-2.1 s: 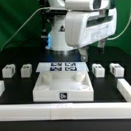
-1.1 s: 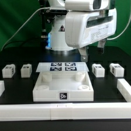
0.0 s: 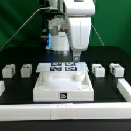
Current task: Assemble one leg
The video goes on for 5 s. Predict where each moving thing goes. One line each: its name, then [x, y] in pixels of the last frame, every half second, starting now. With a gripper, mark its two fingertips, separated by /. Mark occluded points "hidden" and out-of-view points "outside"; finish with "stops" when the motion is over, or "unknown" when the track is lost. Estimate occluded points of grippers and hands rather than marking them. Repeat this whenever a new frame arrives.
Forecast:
white square tabletop: [63, 86] [63, 86] [63, 86] [63, 86] [63, 86] [63, 86] [63, 86] [63, 85] [62, 85] [76, 87] [95, 92]
gripper: [76, 60]/[72, 53] [58, 64]/[55, 57] [59, 72]/[58, 65] [58, 74]/[58, 66] [55, 76]/[55, 69] [62, 78]/[63, 71] [63, 79]/[64, 73] [64, 76]/[64, 75] [64, 76]/[64, 75] [71, 77]/[71, 77] [89, 81]/[89, 80]

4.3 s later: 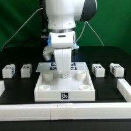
white square tabletop: [64, 86] [94, 90] [97, 95] stops
gripper: [64, 76]/[64, 75] [84, 80]/[84, 79] [91, 84]/[91, 83] [91, 84]/[91, 83] [92, 86]/[91, 82] [92, 88]/[90, 80] [92, 88]/[90, 79] [100, 73]/[101, 67] [109, 69]/[123, 65] [110, 68]/[129, 65] [116, 66]/outside

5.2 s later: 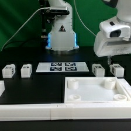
white table leg with tags: [117, 70] [117, 70] [117, 70] [117, 70] [117, 70] [118, 70] [119, 70] [118, 68] [119, 60] [120, 46] [127, 47]
gripper: [113, 64]/[130, 62] [113, 62]/[130, 62] [114, 64]/[130, 64] [114, 66]/[130, 66] [111, 71]/[127, 70] [114, 71]/[124, 71] [115, 71]/[123, 71] [115, 71]/[123, 71] [115, 59]/[123, 59] [116, 46]/[125, 45] [122, 49]/outside

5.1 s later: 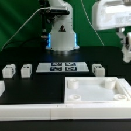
white table leg with tags: [129, 47] [130, 52] [130, 60] [130, 62] [126, 69] [124, 76] [123, 82] [121, 85] stops
gripper: [124, 46]/outside [127, 46]/outside [129, 56]/outside [130, 56]/outside [123, 64]/outside [121, 71]/outside [119, 77]/[129, 75] [117, 80]/[127, 79] [116, 80]/[127, 79] [110, 81]/outside [110, 81]/outside

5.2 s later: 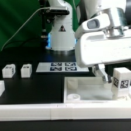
gripper: [110, 82]/outside [114, 75]/outside [115, 76]/outside [113, 83]/outside [110, 85]/[130, 79] [116, 82]/[128, 81] [119, 81]/[129, 85] [122, 80]/[128, 85] [125, 81]/[128, 87] [119, 79]/outside [111, 85]/outside

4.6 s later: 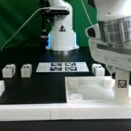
white table leg with tags: [122, 84] [122, 84] [122, 84] [120, 84] [121, 85] [123, 86] stops
gripper: [118, 79]/outside [108, 87]/outside [105, 90]/outside [113, 88]/[126, 87] [112, 87]/[122, 90] [115, 86]/[119, 91] [117, 81]/outside [111, 83]/outside [112, 86]/outside [118, 85]/[130, 86] [120, 84]/[127, 88]

